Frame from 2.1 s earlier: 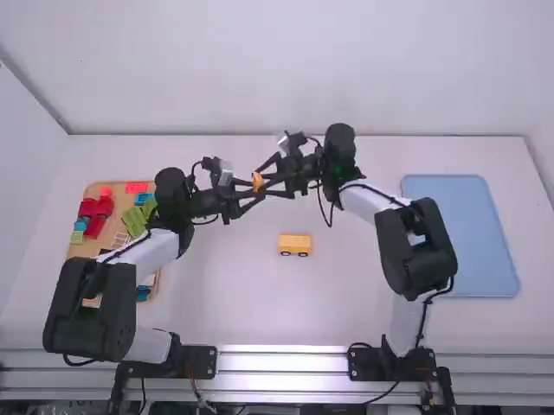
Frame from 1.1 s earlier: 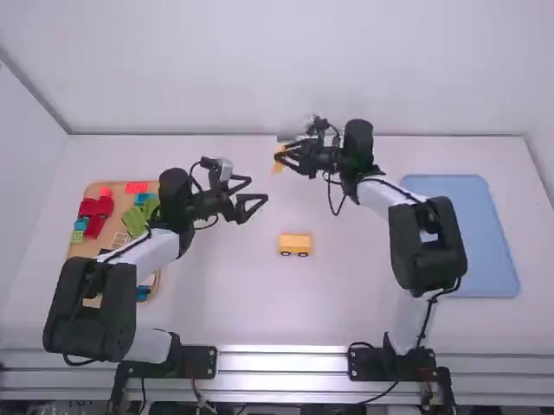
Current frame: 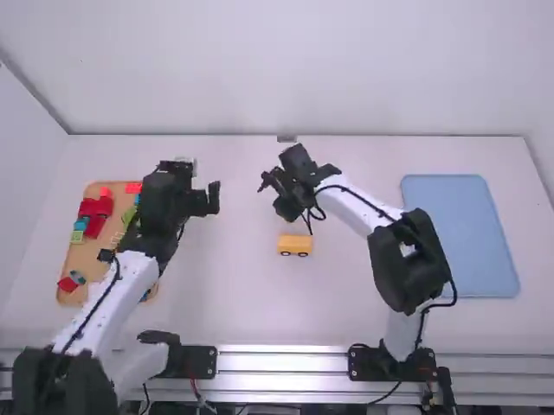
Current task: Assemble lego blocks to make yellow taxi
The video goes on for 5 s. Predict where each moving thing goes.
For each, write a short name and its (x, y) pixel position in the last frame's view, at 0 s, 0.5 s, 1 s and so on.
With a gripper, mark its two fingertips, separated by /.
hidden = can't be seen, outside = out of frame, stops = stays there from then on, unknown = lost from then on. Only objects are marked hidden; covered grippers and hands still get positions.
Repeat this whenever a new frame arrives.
yellow lego block: hidden (264, 228) (264, 242) (260, 242) stops
robot's left gripper: (183, 180)/(220, 184) (128, 213)/(168, 198) (112, 233)/(147, 209) (112, 233)/(147, 209) (112, 233)/(147, 209) (112, 233)/(147, 210) (137, 224)/(174, 209) (195, 203)/(228, 216) (210, 203)/(237, 224) (207, 203)/(235, 224) (217, 206)/(241, 230)
robot's right gripper: (280, 210)/(285, 203) (255, 227)/(257, 219) (257, 243)/(257, 235) (252, 244)/(252, 235) (250, 248)/(252, 231) (249, 253)/(250, 224) (233, 215)/(239, 184) (239, 183)/(254, 156) (248, 164)/(267, 140) (256, 177)/(276, 156) (285, 195)/(310, 170)

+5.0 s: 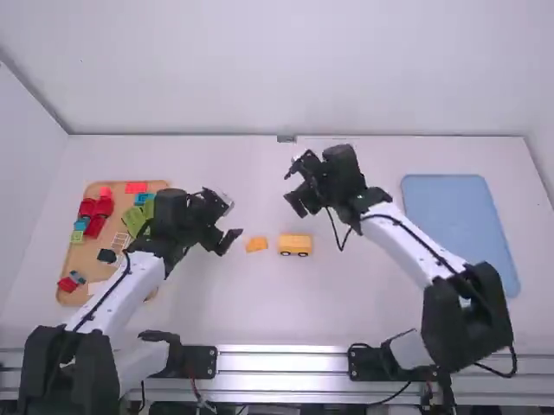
yellow lego block: (257, 245) (257, 245) (257, 245) (257, 245) (257, 245) (257, 244) (257, 244) (258, 239) (259, 234) (261, 231) (266, 232)
robot's left gripper: (217, 206)/(241, 230) (252, 225)/(258, 258) (257, 230)/(259, 262) (255, 224)/(261, 255) (253, 232)/(259, 262) (254, 230)/(259, 258) (256, 236)/(259, 252) (256, 240)/(258, 250) (258, 233)/(260, 243) (258, 223)/(260, 233) (268, 228)/(268, 238)
robot's right gripper: (285, 195)/(310, 170) (300, 209)/(326, 185) (303, 213)/(324, 185) (300, 215)/(319, 185) (300, 214)/(319, 184) (300, 214)/(319, 184) (300, 214)/(319, 184) (300, 214)/(319, 184) (301, 217)/(319, 188) (308, 212)/(330, 185) (309, 243)/(320, 211)

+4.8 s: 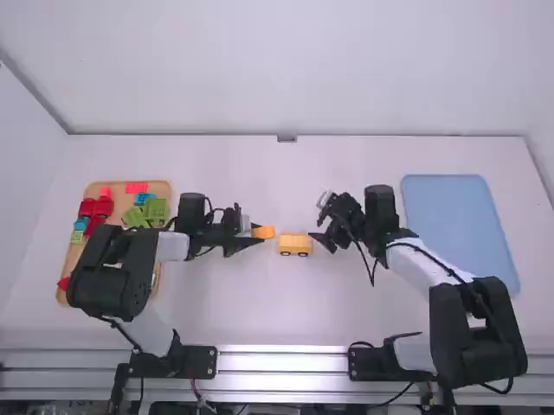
yellow lego block: (263, 233) (269, 232) (275, 232) (277, 233) (281, 235) (287, 240) (291, 242) (294, 242) (296, 242) stops
robot's left gripper: (262, 229)/(263, 239) (268, 228)/(269, 238) (274, 231)/(275, 241) (276, 229)/(277, 239) (282, 233)/(282, 244) (290, 237)/(289, 247) (291, 236)/(291, 246) (294, 238)/(293, 248) (298, 239)/(298, 249) stops
robot's right gripper: (309, 231)/(326, 201) (304, 253)/(311, 222) (299, 255)/(302, 224) (294, 257)/(297, 227) (295, 254)/(297, 236) stops

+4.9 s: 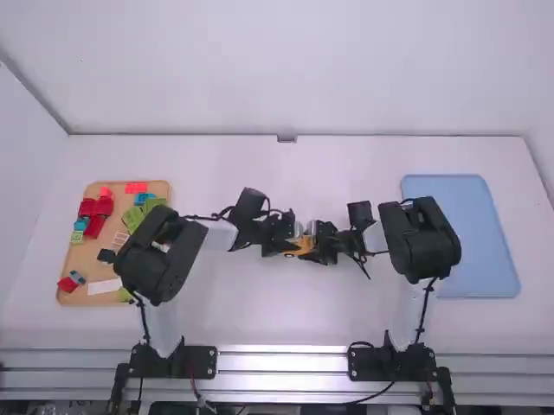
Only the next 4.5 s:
yellow lego block: (299, 243) (299, 236) (316, 223) (402, 203) (449, 213) (446, 221) hidden hidden hidden (446, 229)
yellow wheeled car base: (299, 246) (299, 241) (316, 229) (401, 209) (448, 218) (444, 227) hidden hidden hidden (441, 233)
robot's left gripper: (300, 238)/(300, 248) (283, 223)/(284, 251) (243, 190)/(253, 220) (239, 186)/(252, 215) (239, 185)/(252, 214) (221, 175)/(244, 195) (189, 155)/(223, 177) (179, 189)/(206, 197) (174, 227)/(189, 228) (182, 243)/(185, 243)
robot's right gripper: (298, 254)/(299, 236) (295, 256)/(296, 238) (311, 233)/(316, 216) (413, 215)/(432, 206) (434, 225)/(457, 224) (434, 213)/(471, 214) (430, 176)/(474, 180) (413, 177)/(446, 180) (397, 212)/(413, 212) (395, 236)/(398, 236)

